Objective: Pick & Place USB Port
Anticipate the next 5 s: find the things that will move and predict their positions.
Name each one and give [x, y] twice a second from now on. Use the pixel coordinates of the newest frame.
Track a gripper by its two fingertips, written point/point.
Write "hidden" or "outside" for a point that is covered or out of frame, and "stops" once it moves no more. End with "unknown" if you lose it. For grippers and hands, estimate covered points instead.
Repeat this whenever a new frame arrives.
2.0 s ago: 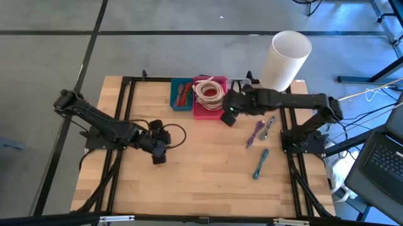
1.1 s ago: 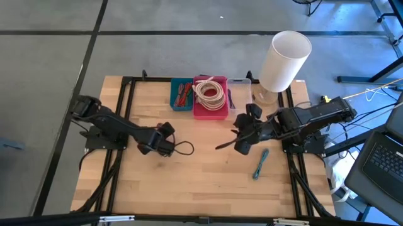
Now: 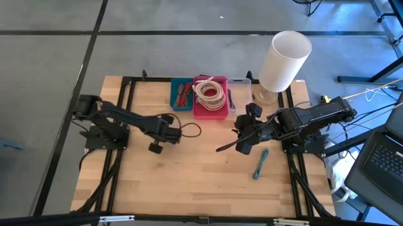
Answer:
maroon bundled cable: hidden [183, 136] [191, 138] [202, 137] [208, 136] hidden hidden [236, 86] [235, 89] [235, 93] [234, 97]
robot's left gripper: [165, 134]/[165, 135] [188, 136]/[188, 137] [196, 140]/[195, 141] [207, 137]/[207, 138] [214, 137]/[214, 138] [215, 137]/[214, 142] [204, 126]/[204, 135] [196, 126]/[198, 135] [195, 132]/[196, 142] [194, 139]/[195, 149] [189, 145]/[189, 156]
robot's right gripper: [232, 130]/[234, 124] [229, 136]/[231, 129] [215, 140]/[217, 134] [211, 143]/[212, 136] [211, 143]/[212, 137] [215, 133]/[216, 132] [243, 109]/[243, 109] [242, 94]/[243, 94] [242, 93]/[243, 93] [241, 96]/[241, 96] [236, 101]/[236, 101]

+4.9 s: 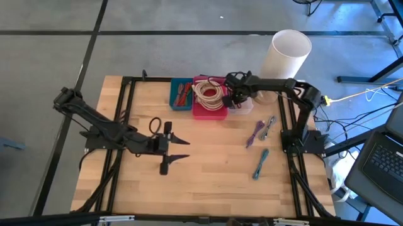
robot's left gripper: [190, 144]/[190, 155] [189, 146]/[188, 156] [189, 145]/[188, 155] [188, 142]/[188, 153] [188, 140]/[189, 150] [188, 138]/[189, 149] stops
robot's right gripper: [237, 101]/[237, 101] [233, 100]/[237, 99] [232, 94]/[237, 91] [236, 108]/[241, 104] [254, 132]/[259, 128] [265, 140]/[268, 134] [270, 159]/[271, 153] [268, 169]/[267, 162] [263, 169]/[259, 163] [262, 169]/[259, 163] [261, 163]/[261, 163]

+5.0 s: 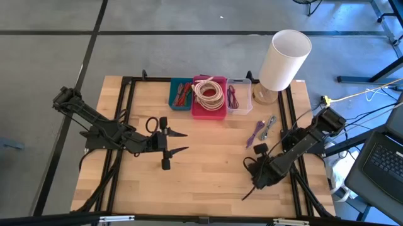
robot's right gripper: [261, 163]/[261, 163] [236, 144]/[236, 144] [230, 102]/[230, 102] [235, 83]/[235, 83] [236, 88]/[236, 88] [239, 94]/[239, 93] [237, 97]/[238, 96] [235, 94]/[240, 91] [240, 105]/[245, 100] [262, 135]/[267, 132] [262, 130]/[268, 130]

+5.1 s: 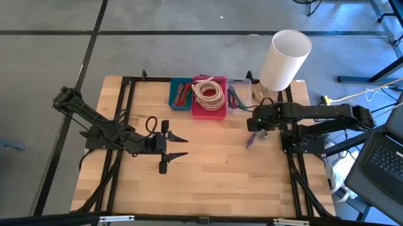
gray bundled cable: [268, 127] [268, 127] [268, 128] [269, 128] [270, 127] [270, 124] [262, 115] [248, 102] [243, 100] [241, 100] [238, 97]
robot's right gripper: [257, 128]/[263, 128] [265, 128]/[271, 128] [265, 130]/[271, 129] [268, 135]/[272, 134] [270, 131]/[270, 131] [270, 128]/[270, 128] [254, 116]/[254, 116] [245, 98]/[245, 98] [244, 100]/[244, 100] [238, 101]/[239, 100] [238, 99]/[243, 96]

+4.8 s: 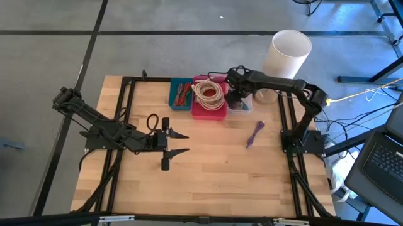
purple bundled cable: [255, 134] [255, 134] [255, 134] [255, 134] hidden hidden hidden hidden [230, 137] [222, 140] [219, 139]
robot's left gripper: [189, 138]/[190, 149] [189, 138]/[189, 149] [190, 137]/[190, 148] [189, 136]/[190, 147] [190, 134]/[191, 145] [190, 134]/[191, 145] [190, 134]/[191, 145] [191, 134]/[192, 144] [204, 129]/[206, 138] [216, 133]/[215, 143] [216, 134]/[214, 144]
robot's right gripper: [237, 96]/[241, 94] [251, 122]/[254, 118] [264, 140]/[264, 137] [256, 133]/[255, 130] [257, 137]/[254, 133] [256, 139]/[254, 136] [255, 137]/[255, 136] [245, 137]/[245, 136] [228, 139]/[228, 138] [220, 141]/[219, 140] [215, 136]/[214, 135]

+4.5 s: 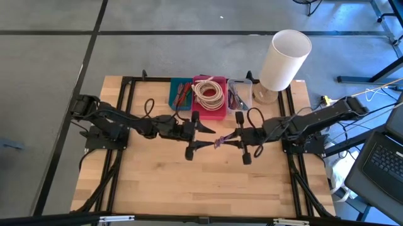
purple bundled cable: [222, 140] [219, 139] [216, 138] [212, 135] [193, 100] [182, 85] [182, 89] stops
robot's left gripper: [216, 133]/[215, 143] [216, 134]/[214, 144] [215, 138]/[215, 140] [215, 139]/[215, 140] [193, 99]/[193, 99] [180, 89]/[180, 89] [183, 93]/[183, 93] [180, 96]/[181, 96] [181, 92]/[186, 93] [183, 80]/[189, 84] [185, 130]/[185, 138]
robot's right gripper: [220, 141]/[219, 140] [215, 136]/[214, 135] [211, 139]/[211, 138] [213, 141]/[213, 132] [237, 127]/[241, 115] [239, 128]/[243, 117] [240, 132]/[243, 122] [241, 132]/[243, 122] [241, 132]/[243, 122] [245, 134]/[247, 123] [243, 140]/[245, 129]

